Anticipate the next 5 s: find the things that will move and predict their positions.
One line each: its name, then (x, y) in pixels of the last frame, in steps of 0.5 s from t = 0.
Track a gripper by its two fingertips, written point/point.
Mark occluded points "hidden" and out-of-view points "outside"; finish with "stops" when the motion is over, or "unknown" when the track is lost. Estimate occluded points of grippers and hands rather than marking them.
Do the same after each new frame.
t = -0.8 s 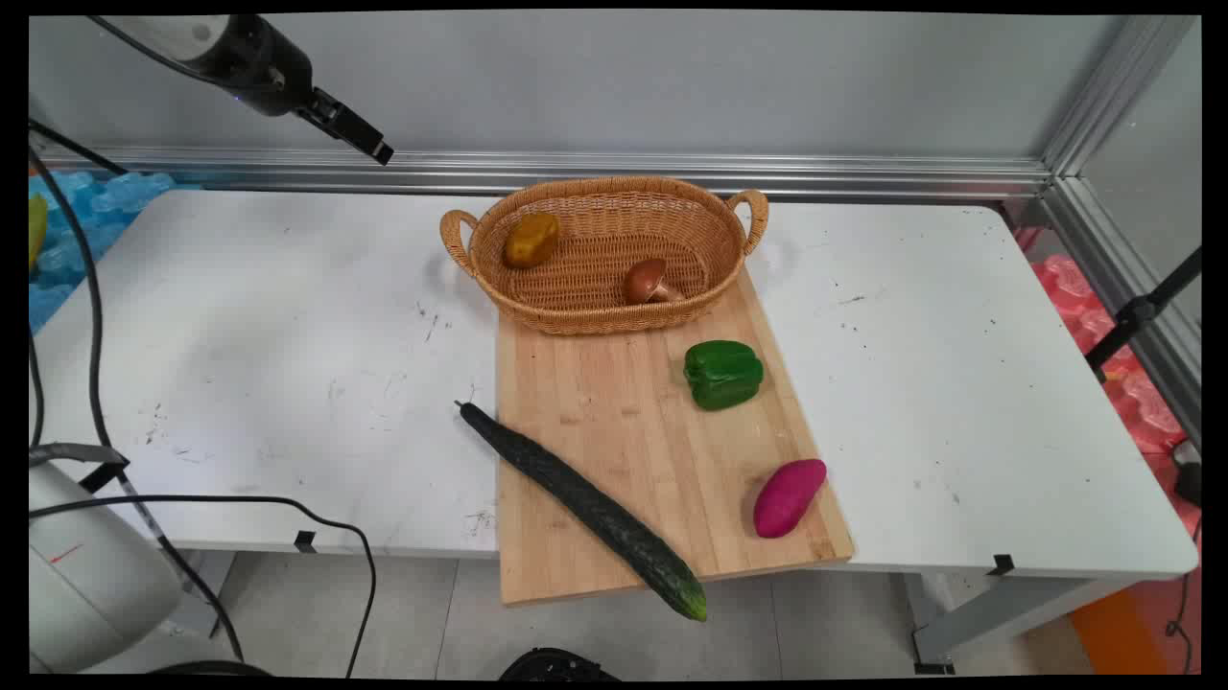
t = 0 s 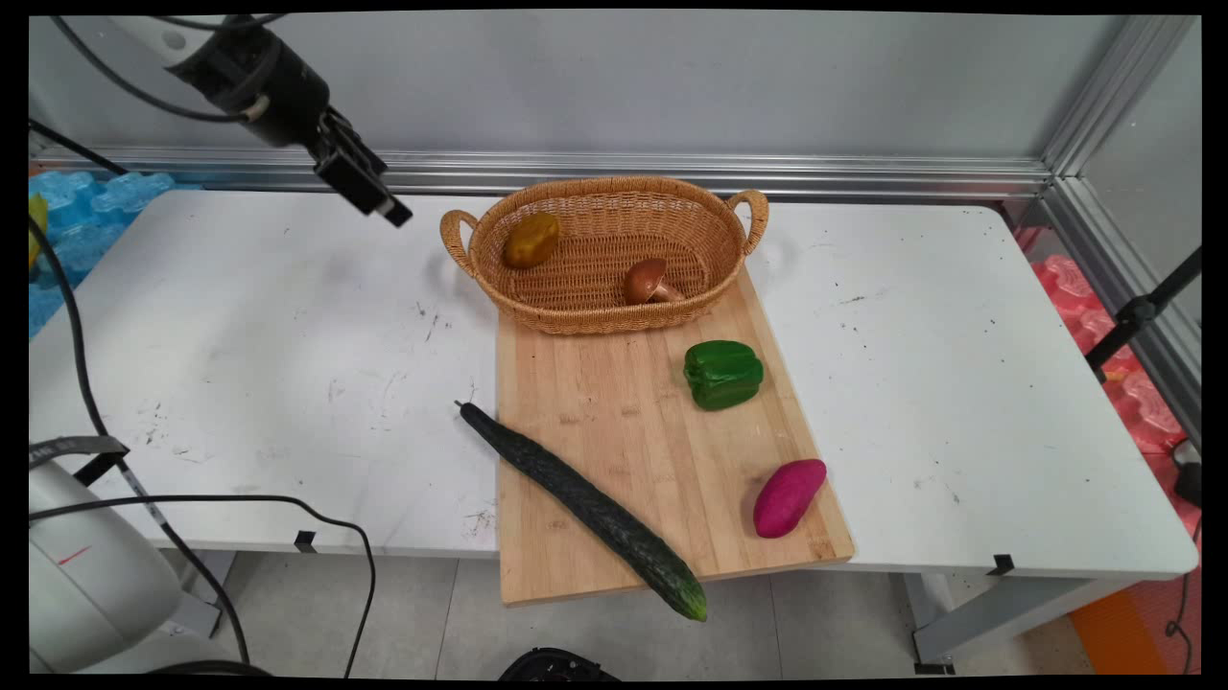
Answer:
dark green cucumber: (591, 510) (591, 510) (591, 510) (591, 510) (591, 510) (591, 510) (591, 512) (587, 493) (593, 417) (611, 305) (628, 202)
robot gripper: (401, 219)/(382, 171) (415, 282)/(419, 221) (440, 348)/(468, 281) (470, 416)/(521, 346) (496, 464)/(558, 398) (520, 503)/(587, 443) (550, 512)/(590, 475) (559, 490)/(582, 468) (568, 419)/(587, 396) (592, 315)/(601, 288) (617, 217)/(616, 189)

